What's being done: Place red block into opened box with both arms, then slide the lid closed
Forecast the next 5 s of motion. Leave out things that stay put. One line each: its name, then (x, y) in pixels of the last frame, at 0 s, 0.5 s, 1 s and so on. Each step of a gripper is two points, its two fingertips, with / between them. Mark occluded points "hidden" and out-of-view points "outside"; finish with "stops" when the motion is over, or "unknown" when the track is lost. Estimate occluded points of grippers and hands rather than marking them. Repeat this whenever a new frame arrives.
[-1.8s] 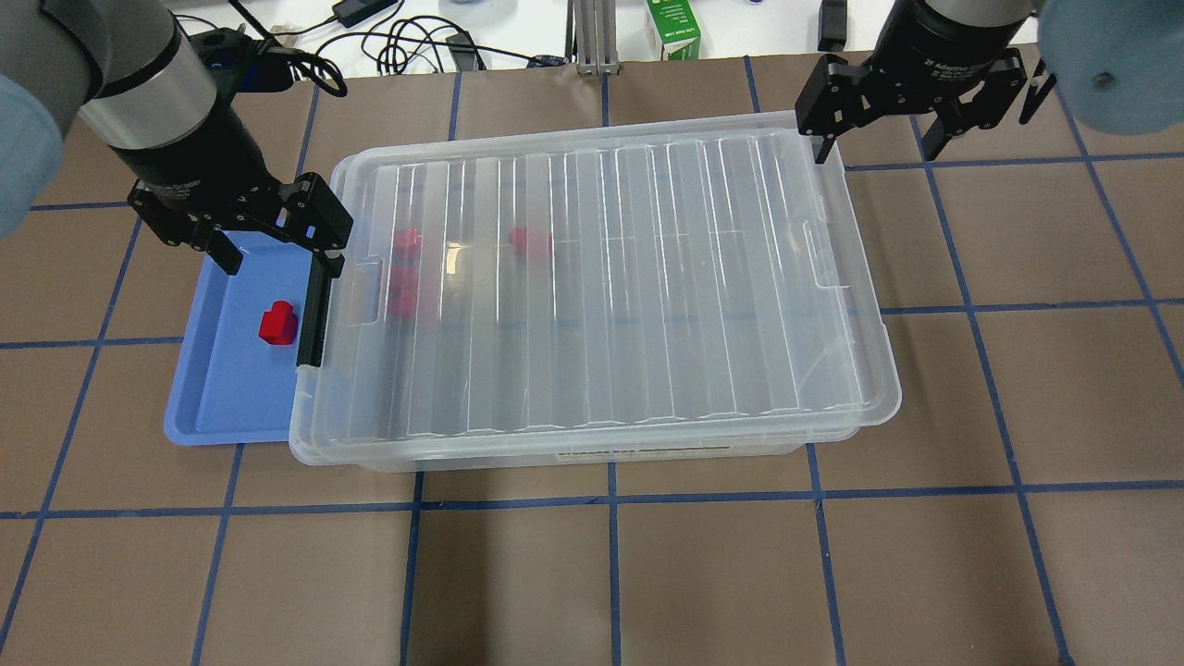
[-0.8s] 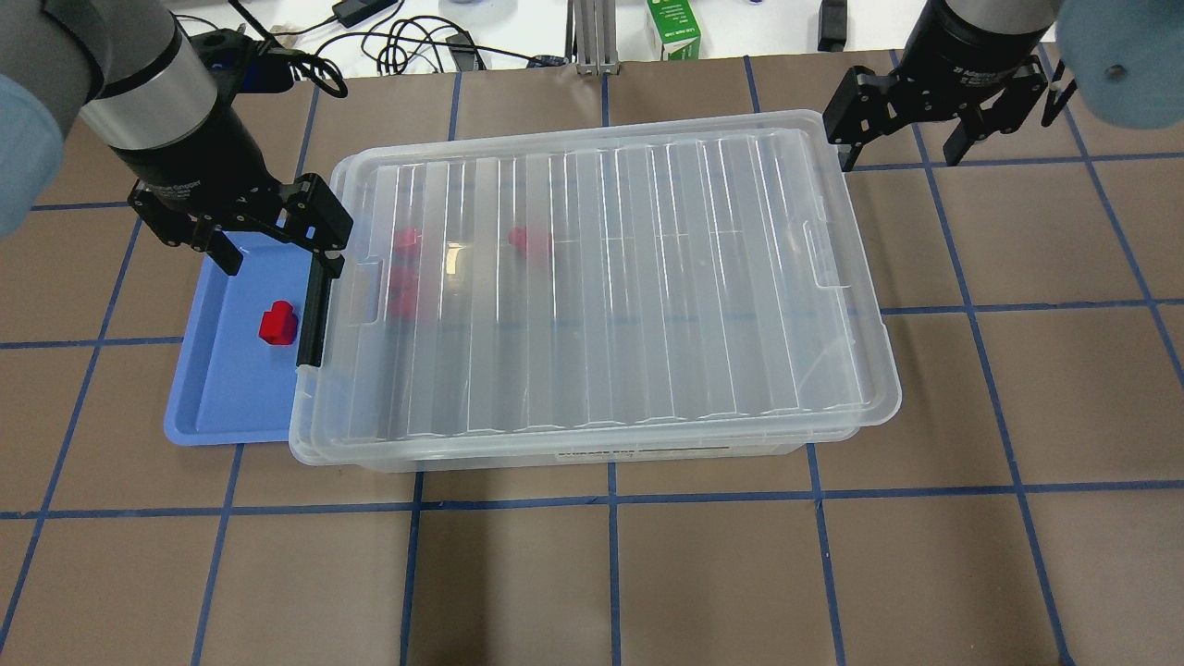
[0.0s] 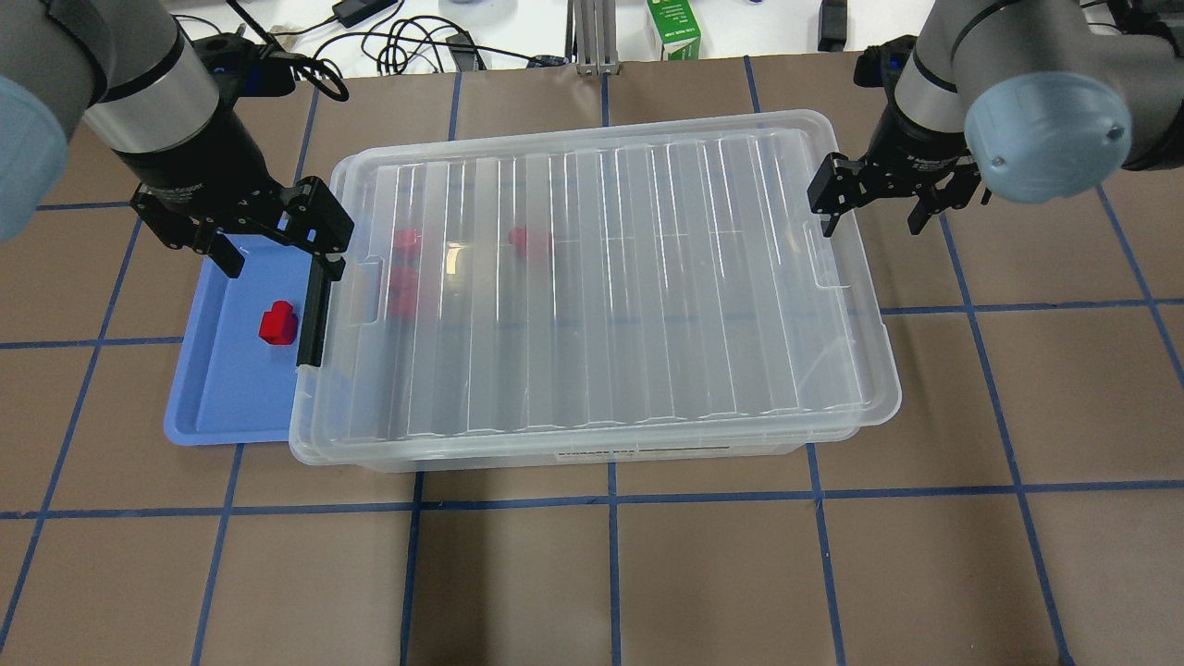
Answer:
clear plastic lid: (592, 285) (602, 284) (616, 283) (662, 279) (722, 278) (769, 278) (774, 278) (788, 278) stops
red block: (278, 324) (278, 324) (278, 324) (278, 324) (278, 324) (278, 324) (278, 324) (275, 321) (255, 286) (233, 226) (238, 183)
robot's left gripper: (242, 272)/(335, 274) (170, 268)/(261, 268) (128, 271)/(209, 273) (164, 276)/(234, 275) (201, 295)/(264, 294) (228, 314)/(288, 309) (243, 325)/(300, 319) (267, 332)/(293, 329) (257, 302)/(280, 300) (215, 224)/(241, 222) (261, 185)/(291, 183)
robot's right gripper: (827, 231)/(907, 230) (827, 236)/(904, 233) (856, 226)/(933, 221) (914, 224)/(991, 217) (966, 225)/(1042, 216) (1015, 229)/(1090, 217) (1021, 228)/(1097, 216) (1043, 230)/(1121, 220) (1056, 215)/(1137, 205) (1117, 172)/outside (1043, 157)/(1148, 148)

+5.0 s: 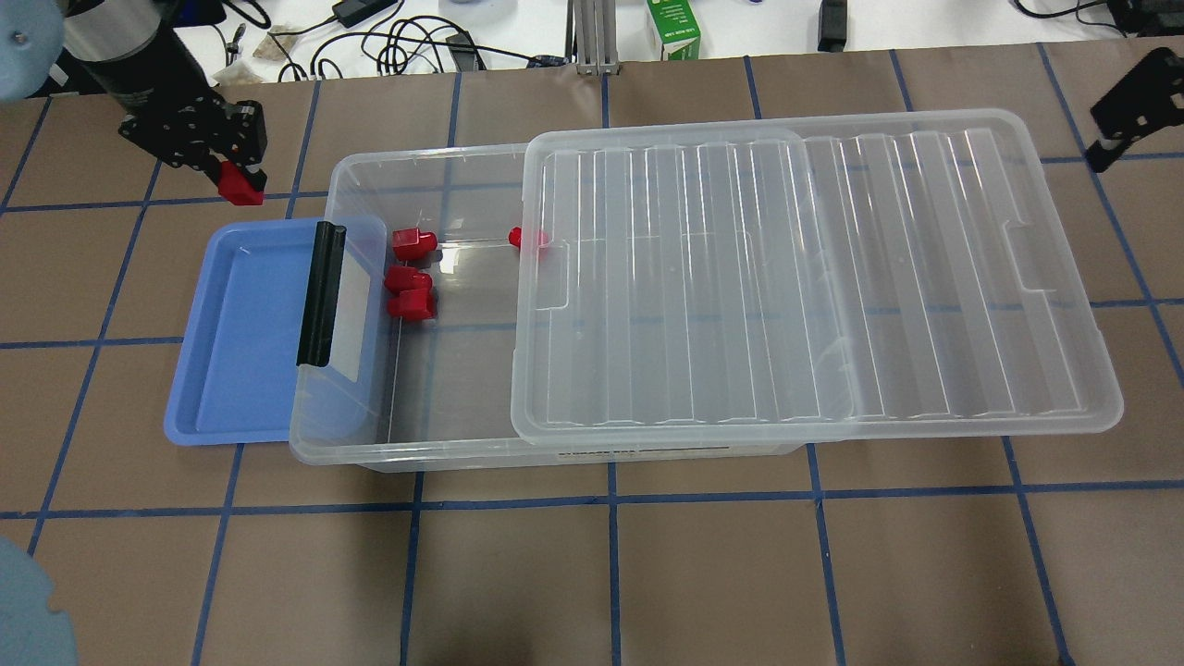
red block: (239, 181) (306, 223) (374, 264) (420, 294) (441, 312) (449, 322) (457, 327) stops
robot's left gripper: (266, 185)/(296, 183) (356, 224)/(386, 222) (394, 276)/(421, 273) (420, 308)/(445, 305) (436, 321)/(460, 318) (443, 328)/(466, 325) (438, 331)/(476, 327) (414, 307)/(478, 301) (374, 254)/(448, 247) (314, 224)/(405, 216) (287, 279)/(382, 275)
robot's right gripper: (1035, 156)/(1140, 148) (883, 149)/(988, 151) (842, 156)/(945, 159) (841, 155)/(943, 158) (842, 154)/(944, 156) (842, 153)/(945, 155) (842, 153)/(945, 156) (842, 153)/(945, 156) (842, 153)/(945, 156) (872, 148)/(974, 146) (1061, 160)/(1160, 151)

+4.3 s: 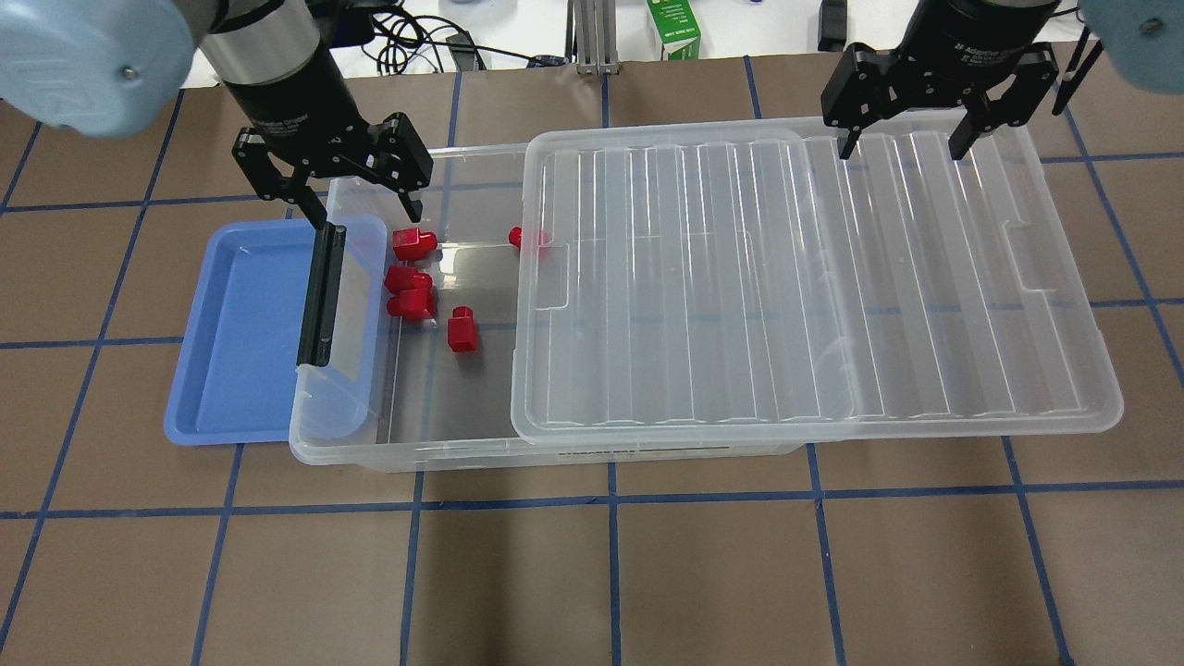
clear plastic lid: (796, 278) (796, 278) (796, 278) (796, 278) (789, 278) (749, 279) (705, 281) (662, 282) (619, 284) (599, 285) (594, 285)
robot's left gripper: (331, 225)/(418, 218) (296, 257)/(390, 252) (271, 288)/(366, 284) (258, 289)/(354, 283) (256, 287)/(351, 283) (253, 286)/(348, 283) (238, 285)/(334, 280) (237, 284)/(332, 280) (240, 278)/(335, 273) stops
robot's right gripper: (845, 151)/(948, 153) (1002, 152)/(1104, 143) (1097, 203)/outside (1090, 253)/(1170, 243) (1068, 257)/(1147, 247) (1028, 259)/(1106, 249) (965, 255)/(1041, 245) (904, 245)/(981, 235) (880, 249)/(955, 237) (866, 249)/(939, 235) (889, 199)/(969, 183)

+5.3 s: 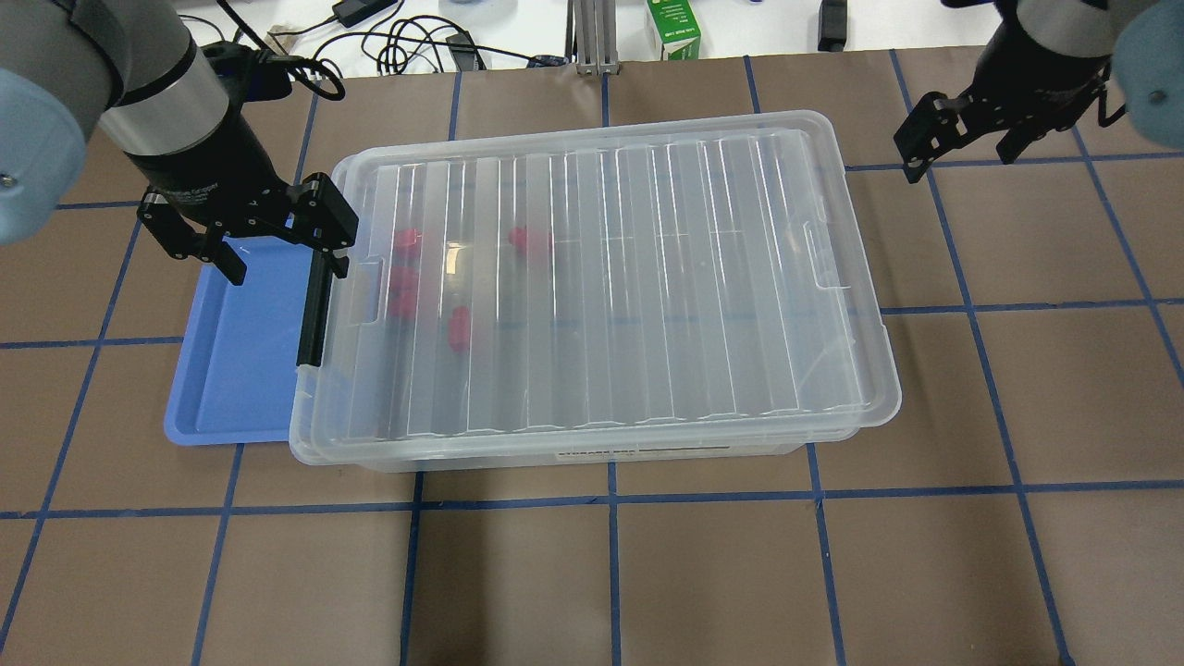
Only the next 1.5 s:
robot's right gripper: (918, 169)/(1008, 152) (879, 174)/(980, 163) (841, 178)/(943, 170) (839, 182)/(940, 174)

